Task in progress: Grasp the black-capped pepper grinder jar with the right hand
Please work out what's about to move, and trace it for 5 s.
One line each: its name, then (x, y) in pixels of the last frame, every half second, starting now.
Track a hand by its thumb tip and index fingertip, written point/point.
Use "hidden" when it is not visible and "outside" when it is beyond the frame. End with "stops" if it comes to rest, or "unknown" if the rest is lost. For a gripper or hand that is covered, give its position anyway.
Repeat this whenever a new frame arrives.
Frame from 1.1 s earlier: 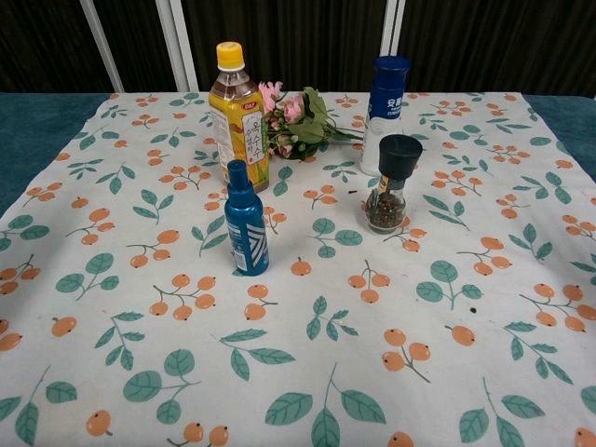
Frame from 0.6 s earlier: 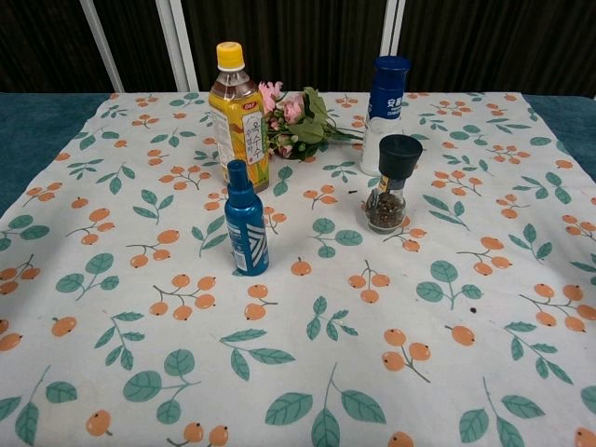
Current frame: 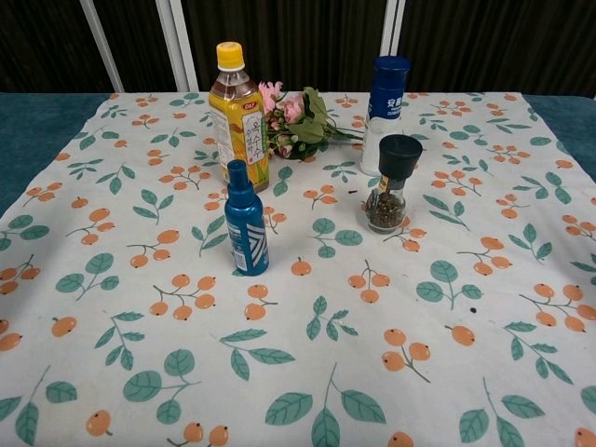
black-capped pepper grinder jar: (392, 183) (392, 183) (392, 183) (392, 183) (392, 183) (392, 183) (390, 182) (389, 182) (388, 181) (388, 172) (395, 143)
black five-fingered robot hand: outside outside (529, 247)/(510, 148) (443, 227)/(438, 146) (418, 230)/(414, 164) (396, 222)/(393, 172) (390, 226)/(386, 176) (378, 228)/(375, 179) (368, 224)/(363, 186) (370, 213)/(364, 186) (369, 185)/(364, 161)

